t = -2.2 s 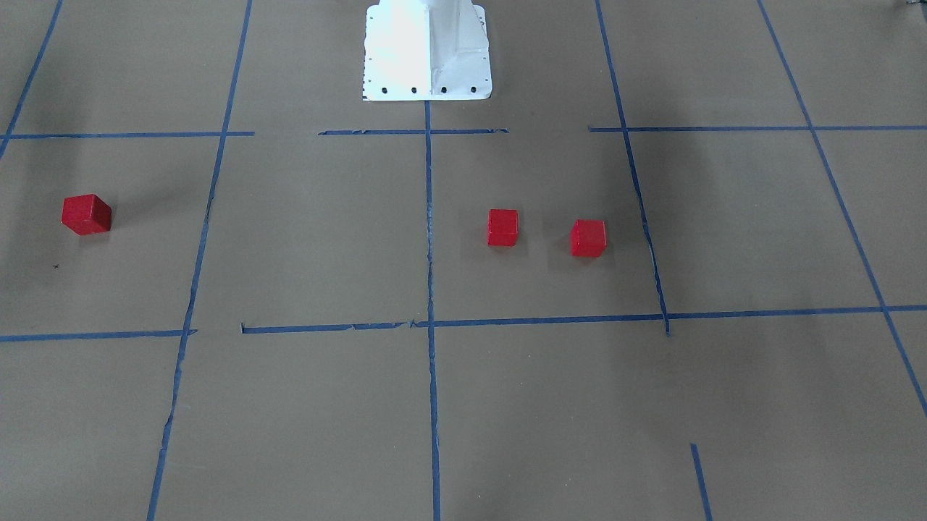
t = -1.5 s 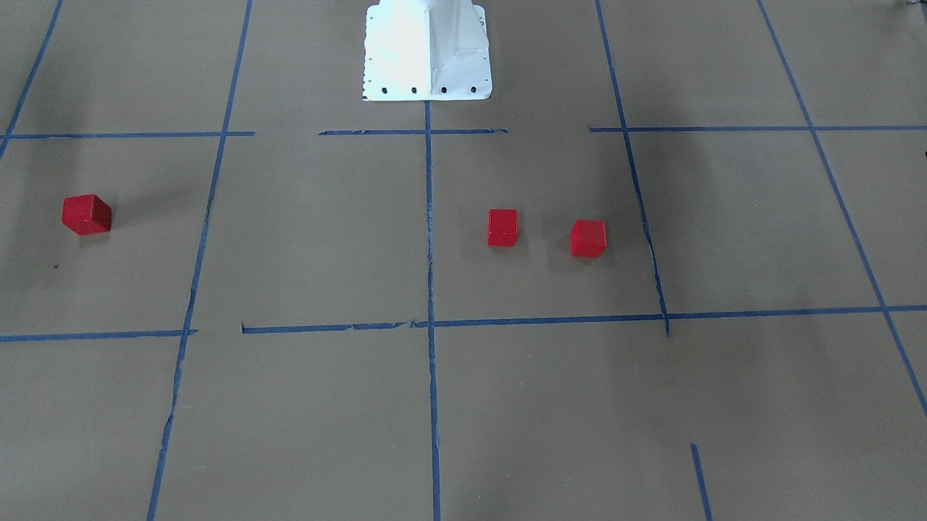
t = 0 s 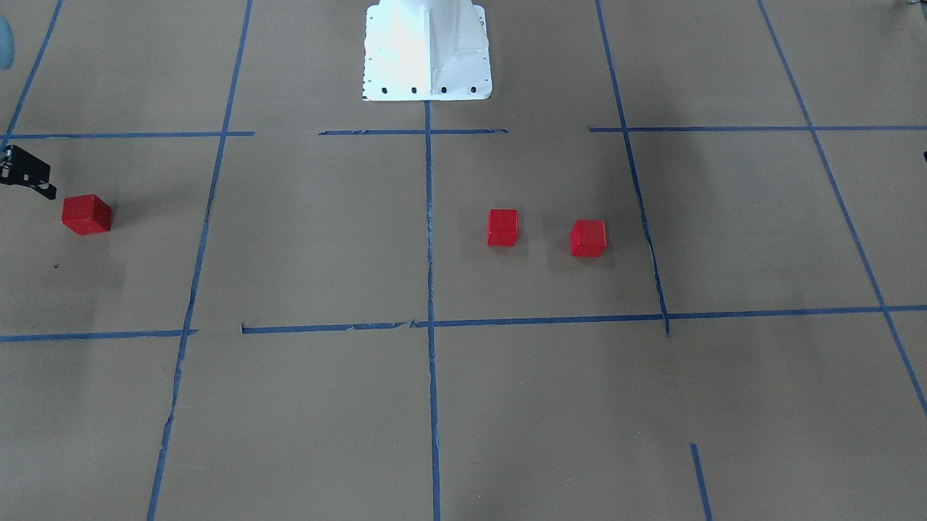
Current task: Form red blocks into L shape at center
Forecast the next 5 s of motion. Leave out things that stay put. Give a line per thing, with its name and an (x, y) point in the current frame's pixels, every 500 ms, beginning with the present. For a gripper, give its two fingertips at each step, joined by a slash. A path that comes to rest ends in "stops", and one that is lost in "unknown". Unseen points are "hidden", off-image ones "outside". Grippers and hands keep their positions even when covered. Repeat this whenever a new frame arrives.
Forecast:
red block: (87, 214) (87, 214) (87, 214) (88, 215) (88, 216) (106, 213) (228, 206) (350, 199) (399, 201) (412, 207) (424, 213)
robot's right gripper: (53, 197)/outside (83, 202)/(25, 211) (94, 202)/(38, 212) (101, 205)/(45, 215) (103, 213)/(64, 220) (119, 211)/(87, 217) (247, 203)/(217, 209) (385, 196)/(357, 198) (440, 205)/(412, 204) (439, 211)/(411, 210) (437, 215)/(409, 215)

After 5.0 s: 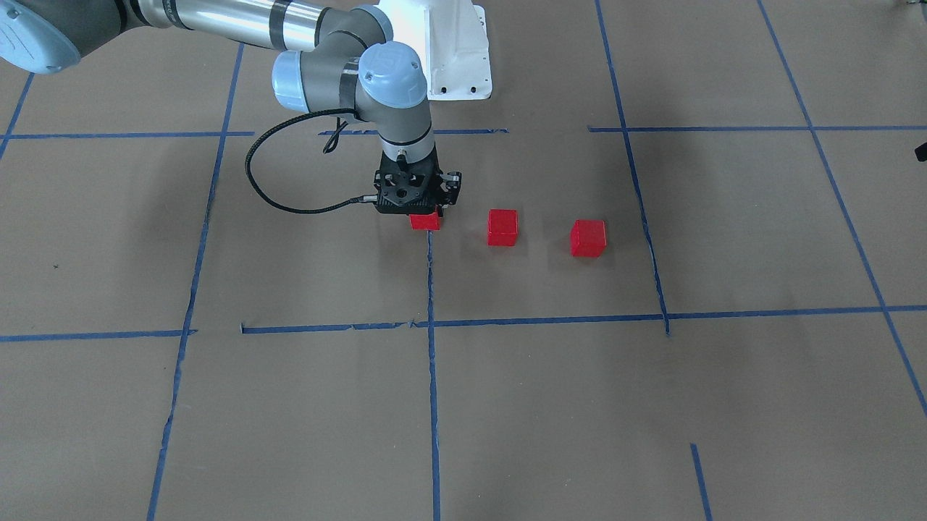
robot's left gripper: outside/(908, 152) outside/(908, 152) outside/(908, 151) outside/(886, 160) (855, 195)/(809, 184) (720, 210)/(674, 198) (587, 201)/(540, 193) (540, 208)/(494, 207) (524, 216)/(478, 217) (523, 231)/(479, 233) (499, 237)/(470, 238)
robot's right gripper: (437, 215)/(409, 215) (437, 216)/(409, 217) (447, 214)/(399, 215) (445, 210)/(395, 213) (386, 196)/(333, 199) (297, 197)/(241, 202) (224, 204)/(168, 211) (214, 204)/(158, 211) stops

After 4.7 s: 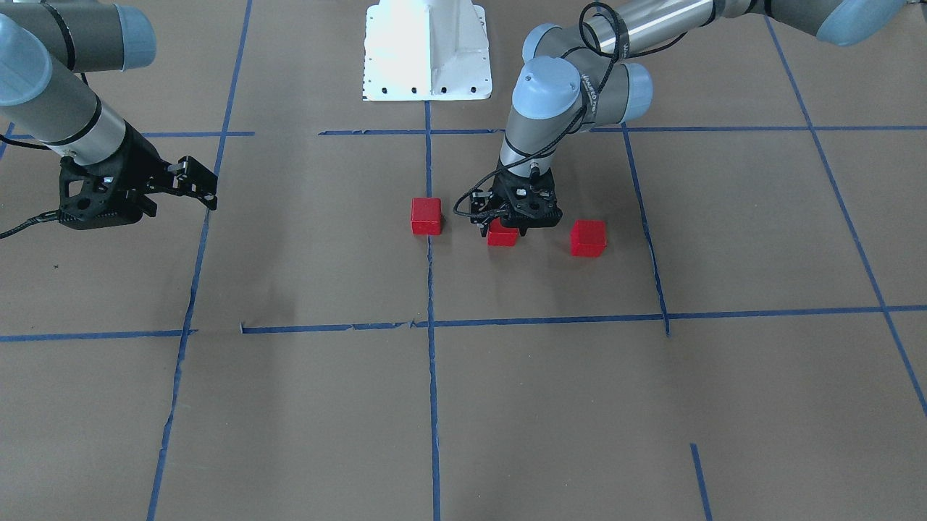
red block: (503, 227) (479, 232) (455, 237) (437, 240) (430, 239) stops
robot's left gripper: (520, 234)/(479, 236) (489, 239)/(459, 239) (462, 254)/(431, 255) (447, 246)/(417, 248) (438, 248)/(408, 250) (439, 250)/(409, 252) (440, 250)/(410, 252) (441, 248)/(409, 251) (450, 245)/(402, 248) (476, 243)/(425, 245) (579, 252)/(527, 249)

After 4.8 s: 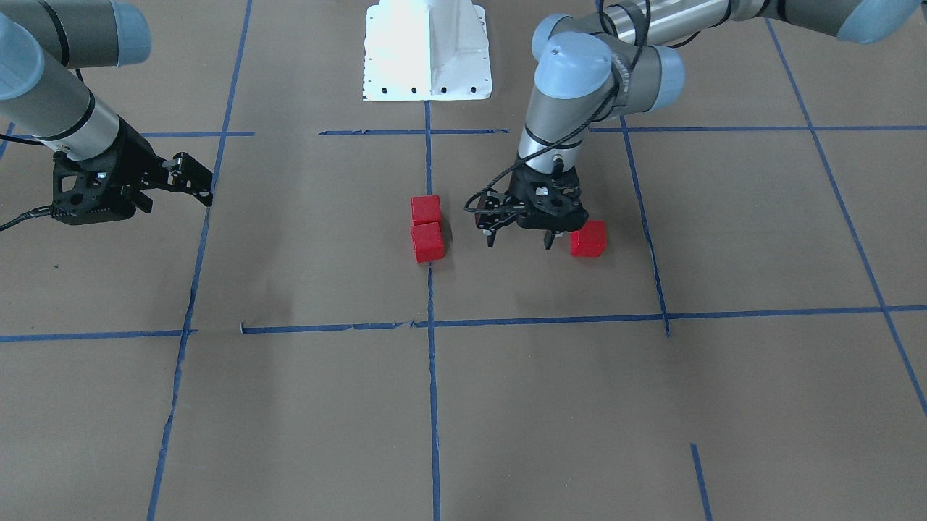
red block: (588, 239) (588, 239) (588, 239) (588, 239) (588, 239) (573, 241) (550, 243) (523, 237) (495, 230) (476, 233) (462, 234)
robot's left gripper: (543, 248)/(491, 248) (613, 245)/(562, 240) (613, 236)/(565, 231) (615, 238)/(567, 234) (604, 241)/(572, 239) (591, 242)/(563, 242) (560, 235)/(539, 252) (519, 217)/(515, 242) (491, 220)/(497, 244) (472, 224)/(478, 248) (459, 224)/(463, 248)

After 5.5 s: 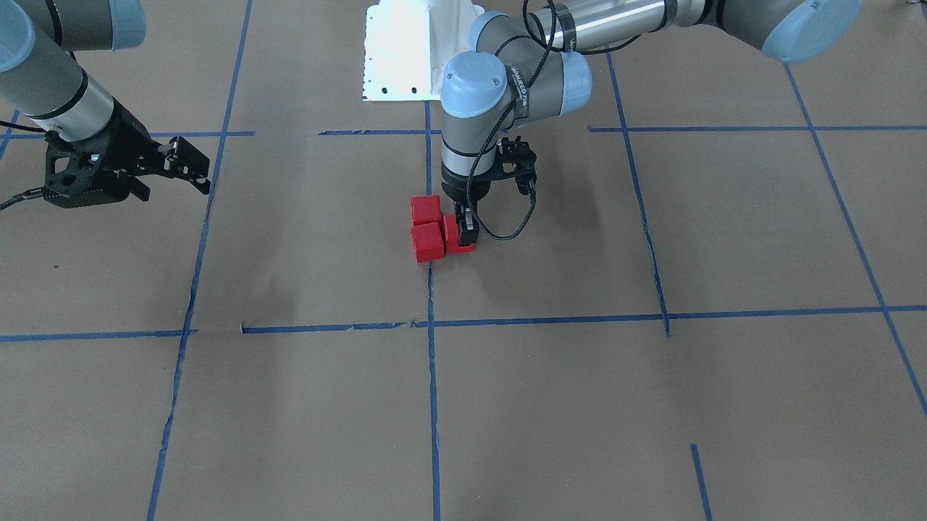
robot's left gripper: (455, 225)/(459, 249) (453, 228)/(458, 252) (450, 227)/(454, 251) (452, 219)/(455, 255) (456, 218)/(459, 260) (487, 202)/(484, 245) (577, 182)/(554, 216) (703, 179)/(663, 200) (837, 171)/(788, 180) outside/(881, 168) outside/(925, 162)
robot's right gripper: (205, 191)/(149, 197) (203, 190)/(147, 196) (204, 190)/(147, 196) (204, 190)/(147, 196) (203, 189)/(147, 195) (196, 184)/(139, 191) (114, 194)/(53, 199) (1, 172)/outside outside outside outside

